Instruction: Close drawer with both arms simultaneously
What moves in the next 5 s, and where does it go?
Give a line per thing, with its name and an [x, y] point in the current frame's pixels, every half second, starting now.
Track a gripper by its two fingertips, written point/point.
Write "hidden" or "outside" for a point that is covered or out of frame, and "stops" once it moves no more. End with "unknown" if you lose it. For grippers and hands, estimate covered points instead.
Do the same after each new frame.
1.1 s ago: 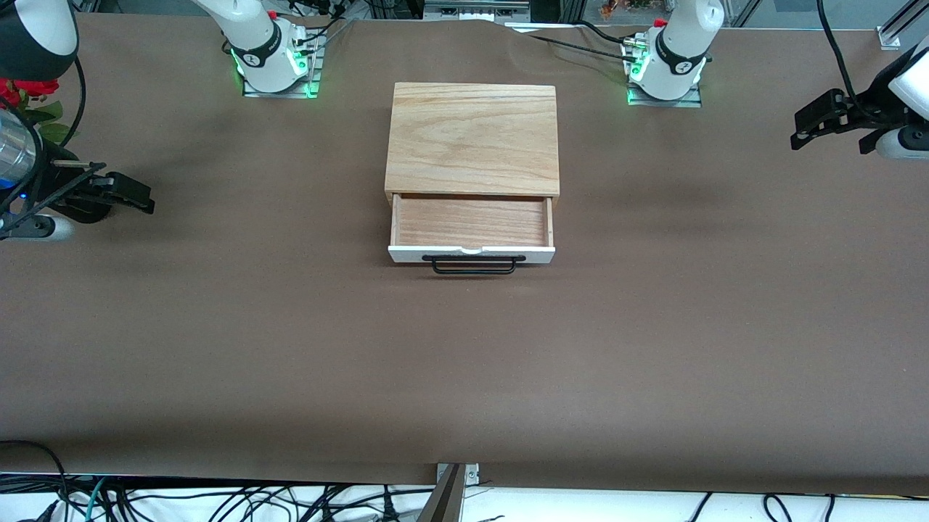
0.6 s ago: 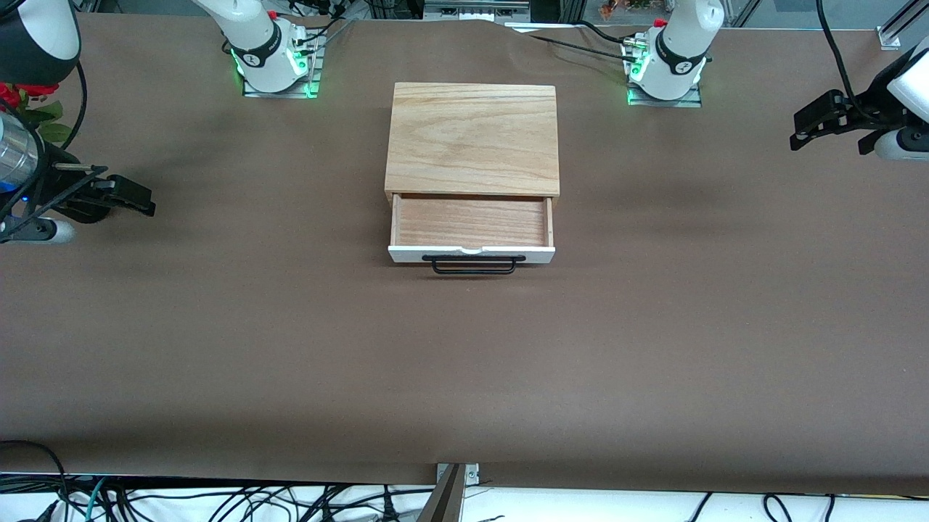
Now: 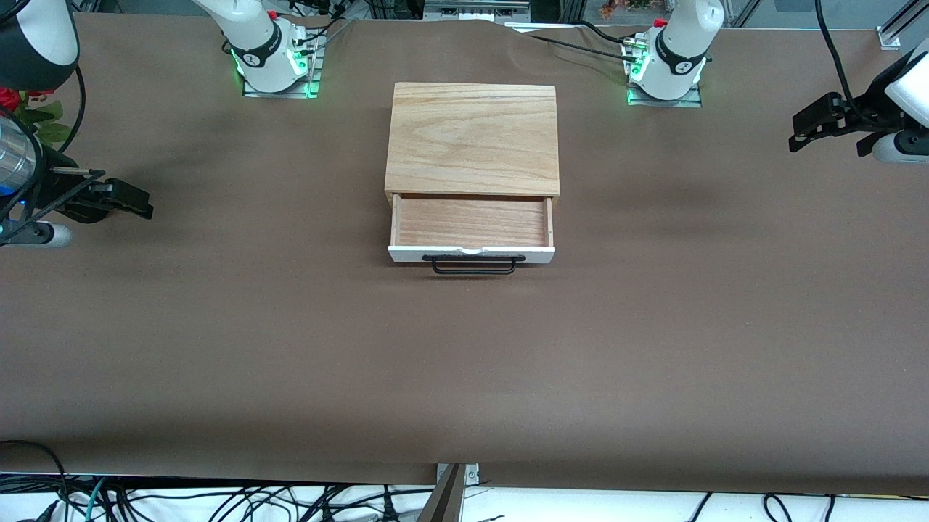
robot's left gripper: [792, 146]/[855, 149] [792, 147]/[855, 150] [792, 147]/[855, 150] [792, 147]/[855, 151] [791, 148]/[854, 151] [791, 148]/[854, 151] [750, 160]/[809, 168] [702, 202]/[751, 211] [615, 243]/[654, 252] [546, 248]/[582, 255] [525, 251]/[560, 258]
robot's right gripper: [94, 213]/[149, 214] [95, 213]/[150, 215] [95, 213]/[150, 215] [95, 213]/[151, 215] [102, 213]/[157, 214] [114, 215]/[169, 214] [200, 250]/[252, 242] [323, 305]/[366, 294] [388, 311]/[429, 302] [396, 285]/[436, 276] [396, 271]/[435, 262]

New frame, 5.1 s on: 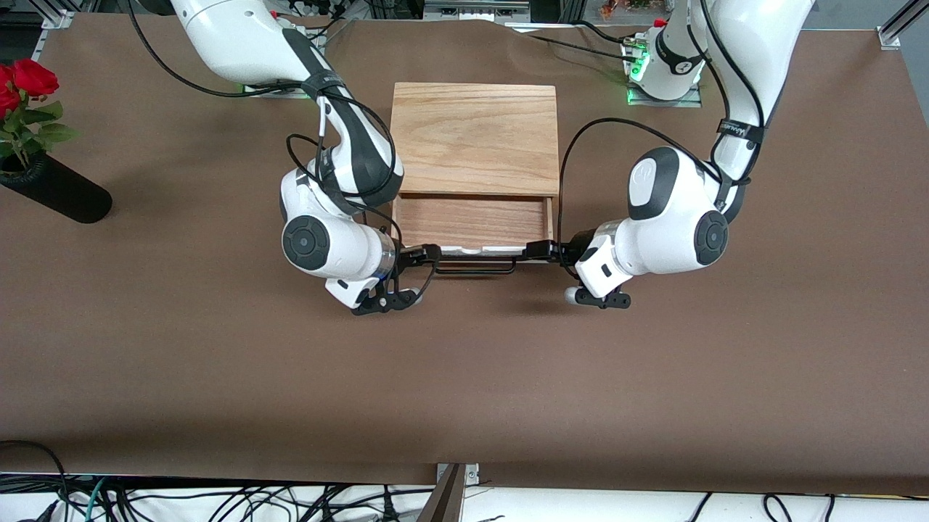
white-fronted wooden drawer: [472, 216] [471, 212] [470, 203] [471, 183] [472, 168] stops
robot's left gripper: [523, 255]/[558, 260] [511, 257]/[546, 262] [508, 246]/[542, 250] [509, 224]/[543, 228] [509, 203]/[544, 208] [511, 199]/[545, 205] [521, 197]/[554, 202] [563, 228]/[596, 229] [657, 220]/[692, 220] [767, 173]/[819, 169] [793, 171]/[851, 166]
robot's right gripper: [396, 268]/[435, 260] [398, 264]/[437, 255] [399, 253]/[438, 244] [404, 234]/[442, 222] [401, 214]/[439, 202] [396, 220]/[434, 208] [376, 268]/[417, 256] [292, 305]/[339, 301] [157, 287]/[209, 295] [62, 256]/[116, 270] [46, 230]/[108, 242]

